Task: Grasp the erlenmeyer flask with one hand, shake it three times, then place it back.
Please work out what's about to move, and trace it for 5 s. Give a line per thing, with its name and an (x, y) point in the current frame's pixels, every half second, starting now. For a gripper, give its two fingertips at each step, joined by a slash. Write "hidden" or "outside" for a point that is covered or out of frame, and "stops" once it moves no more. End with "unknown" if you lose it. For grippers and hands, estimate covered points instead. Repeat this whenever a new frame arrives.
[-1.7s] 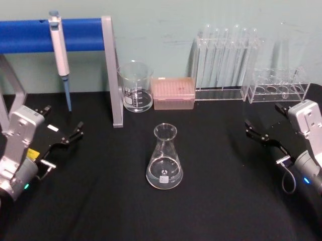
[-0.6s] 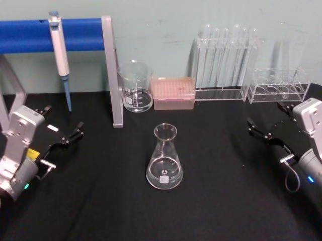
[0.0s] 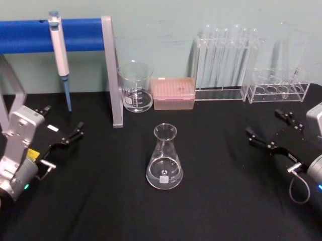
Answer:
robot's right gripper: (251, 131)/(278, 113) (230, 142)/(253, 120) (211, 152)/(231, 127) (191, 157)/(209, 130) (179, 154)/(196, 128) (169, 150)/(185, 125) (159, 148)/(175, 123) (157, 149)/(172, 125) stops

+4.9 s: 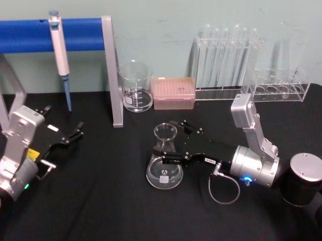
glass erlenmeyer flask: (165, 159) (165, 159) (165, 159) (165, 159) (164, 157) (164, 149) (172, 126) (184, 115) (187, 115) (183, 117) (168, 126)
robot's right gripper: (157, 149)/(172, 125) (157, 149)/(172, 125) (159, 145)/(169, 128) (161, 142)/(168, 131) (161, 142)/(168, 131) (160, 133)/(167, 121) (172, 106)/(181, 96) (185, 95)/(197, 87) (188, 95)/(199, 87) (184, 98)/(195, 89) (166, 106)/(176, 96)

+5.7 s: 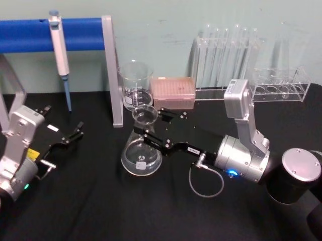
glass erlenmeyer flask: (142, 143) (155, 132) (198, 109) (238, 105) (214, 114) (190, 122) (167, 131) (166, 130) (199, 115) (239, 108) (243, 107)
robot's right gripper: (139, 125)/(147, 113) (154, 113)/(164, 102) (199, 90)/(211, 82) (240, 86)/(252, 79) (242, 87)/(255, 80) (200, 97)/(212, 88) (163, 113)/(174, 103) (162, 114)/(172, 103) (196, 95)/(208, 87) (246, 87)/(259, 81) (249, 87)/(262, 81)

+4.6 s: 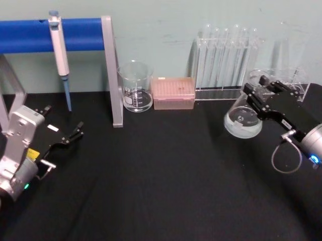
glass erlenmeyer flask: (248, 107) (242, 107) (200, 116) (186, 122) (172, 129) (171, 128) (171, 133) (171, 139) (171, 146) (170, 150) (170, 151)
robot's right gripper: (250, 87)/(264, 81) (242, 88)/(254, 81) (200, 97)/(211, 89) (172, 109)/(183, 99) (170, 109)/(180, 100) (170, 109)/(180, 99) (169, 112)/(179, 102) (169, 120)/(178, 110) (168, 127)/(177, 118) (166, 131)/(175, 122) (165, 133)/(174, 124)

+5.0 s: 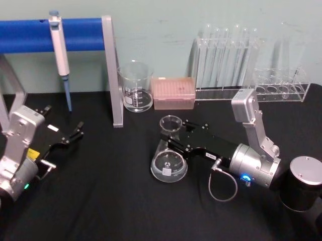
robot's right gripper: (165, 133)/(174, 124) (165, 135)/(174, 126) (166, 136)/(174, 127) (166, 136)/(174, 127) (166, 137)/(174, 127) (164, 140)/(176, 126) (161, 143)/(180, 122) (161, 143)/(180, 122) (162, 148)/(180, 126) (176, 155)/(195, 133) (206, 142)/(228, 124)

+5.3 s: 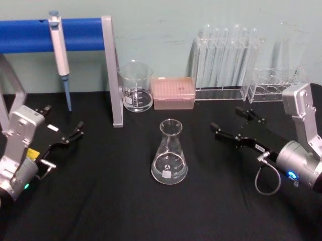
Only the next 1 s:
robot's right gripper: (215, 126)/(239, 111) (211, 122)/(236, 110) (208, 124)/(233, 112)

